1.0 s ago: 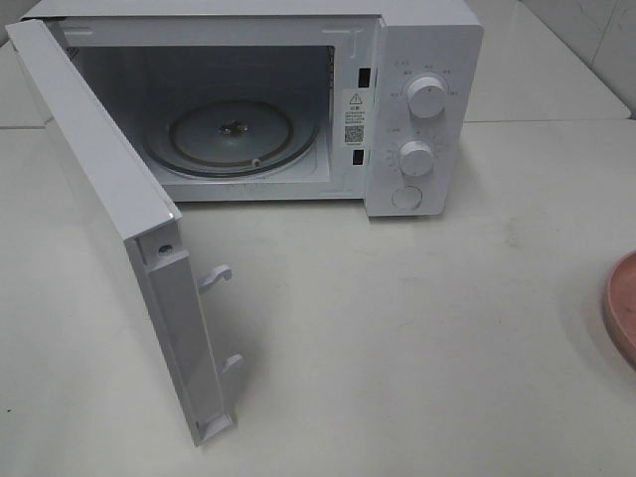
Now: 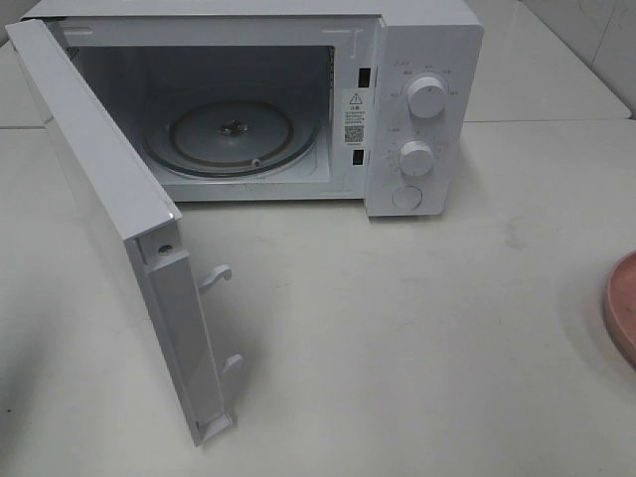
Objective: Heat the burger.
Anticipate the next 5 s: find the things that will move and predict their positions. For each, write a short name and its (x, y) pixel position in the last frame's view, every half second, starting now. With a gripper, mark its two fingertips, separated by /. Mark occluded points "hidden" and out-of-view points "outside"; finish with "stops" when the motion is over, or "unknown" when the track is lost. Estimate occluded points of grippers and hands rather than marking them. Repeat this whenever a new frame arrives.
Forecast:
white microwave door: (127, 214) (127, 214) (127, 214) (175, 186) (204, 146) (210, 124) stops
black robot gripper: outside outside (14, 168)/(30, 213) (111, 159)/(130, 202) (184, 142)/(227, 177) (241, 107)/(294, 129) (301, 115)/(355, 138) (301, 132)/(349, 156) (294, 195)/(329, 233) (303, 261)/(325, 318) outside

